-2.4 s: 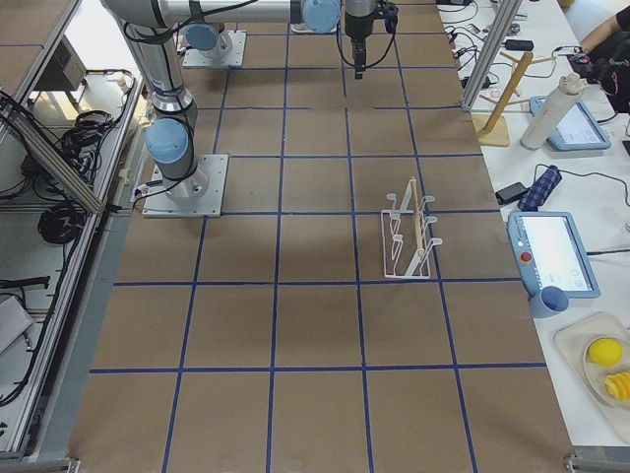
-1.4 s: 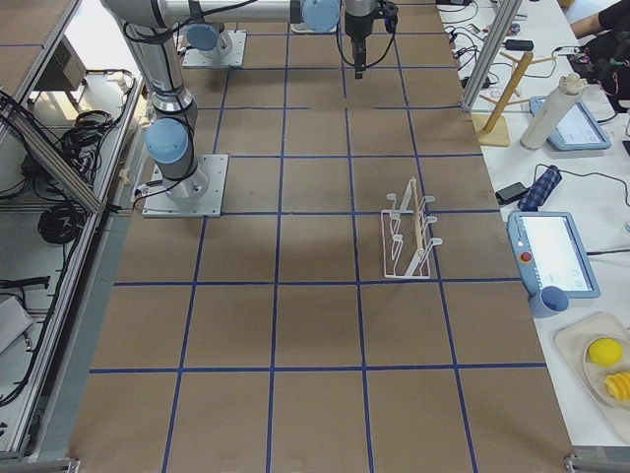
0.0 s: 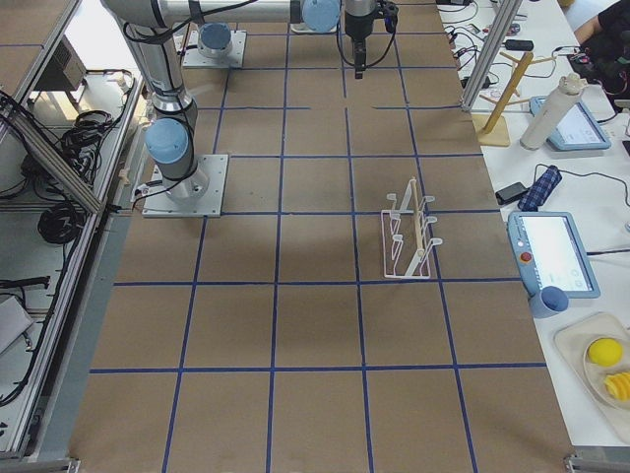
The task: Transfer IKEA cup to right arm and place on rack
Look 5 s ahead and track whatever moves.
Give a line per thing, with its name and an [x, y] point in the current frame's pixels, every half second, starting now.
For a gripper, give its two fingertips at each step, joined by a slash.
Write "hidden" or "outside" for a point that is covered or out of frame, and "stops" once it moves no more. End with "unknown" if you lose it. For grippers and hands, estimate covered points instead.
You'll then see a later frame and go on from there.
robot's left gripper: outside outside outside outside/[329, 4] [334, 4]/[328, 8] [333, 9]/[328, 13] [334, 10]/[333, 10] outside outside outside [336, 5]/[336, 5]
robot's right gripper: [357, 58]/[359, 78] [356, 58]/[359, 78] [357, 58]/[359, 78] [356, 57]/[359, 78] [356, 57]/[359, 78] [356, 58]/[359, 78] [356, 58]/[359, 78] [357, 58]/[359, 78] [358, 59]/[360, 79] [368, 73]/[366, 95] [364, 101]/[354, 124]

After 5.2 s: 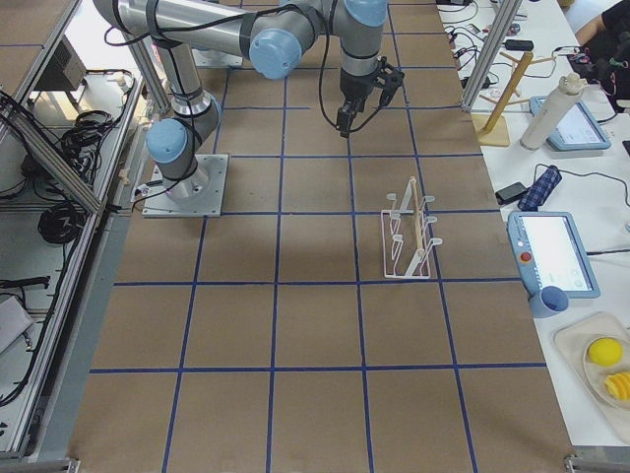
robot's left gripper: [330, 10]/[331, 9] [329, 12]/[329, 12] [331, 19]/[332, 18] [330, 25]/[331, 24] stops
robot's right gripper: [360, 112]/[346, 136] [348, 116]/[329, 143] [342, 108]/[321, 135] [336, 84]/[309, 104] [340, 72]/[309, 85] [343, 65]/[311, 72] [340, 56]/[310, 65] [341, 44]/[311, 51] [350, 30]/[320, 35] [352, 24]/[322, 28] [349, 22]/[319, 25]

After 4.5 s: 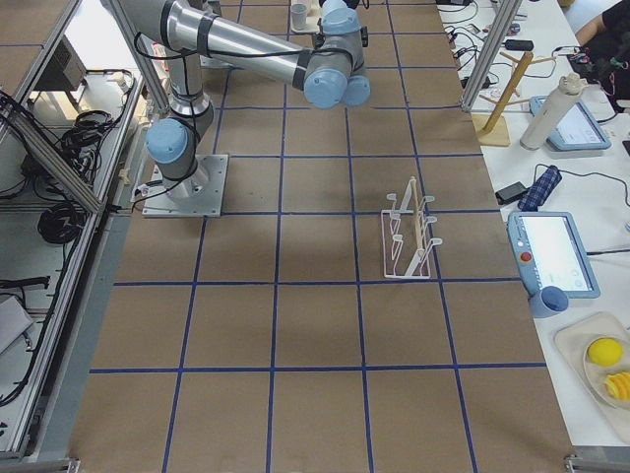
light blue cup: [335, 16] [335, 16] [335, 16] [335, 16] [335, 16] [335, 16] [335, 15] [335, 44] [335, 81] [340, 116] [359, 145]
robot's left gripper: [330, 26]/[330, 25] [329, 26]/[330, 25] [330, 26]/[330, 25] [330, 26]/[330, 25] [329, 26]/[330, 25] [327, 30]/[332, 21] [326, 33]/[339, 9] [338, 29]/[351, 10] [343, 21]/[354, 15] outside outside
robot's right gripper: [352, 24]/[322, 28] [349, 22]/[319, 25] [347, 22]/[318, 26] [346, 24]/[320, 27] [346, 24]/[324, 26] [345, 24]/[325, 26] [346, 24]/[326, 26] [343, 36]/[323, 44] [340, 70]/[325, 83] [356, 108]/[346, 123] [378, 138]/[374, 152]

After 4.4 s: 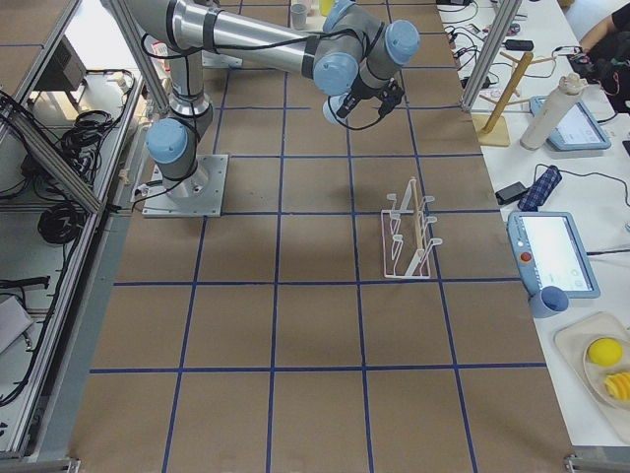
light blue cup: [335, 108] [354, 137] [374, 166] [382, 182] [386, 193] [390, 200] stops
robot's left gripper: [345, 1]/[353, 4] outside outside outside stops
robot's right gripper: [350, 98]/[339, 113] [373, 131]/[367, 146] [387, 158]/[387, 173] [394, 172]/[394, 187] [394, 178]/[394, 193] [399, 176]/[399, 197] [395, 153]/[395, 173] [368, 96]/[367, 114] [344, 69]/[341, 87] [344, 64]/[341, 83] [345, 63]/[345, 82]

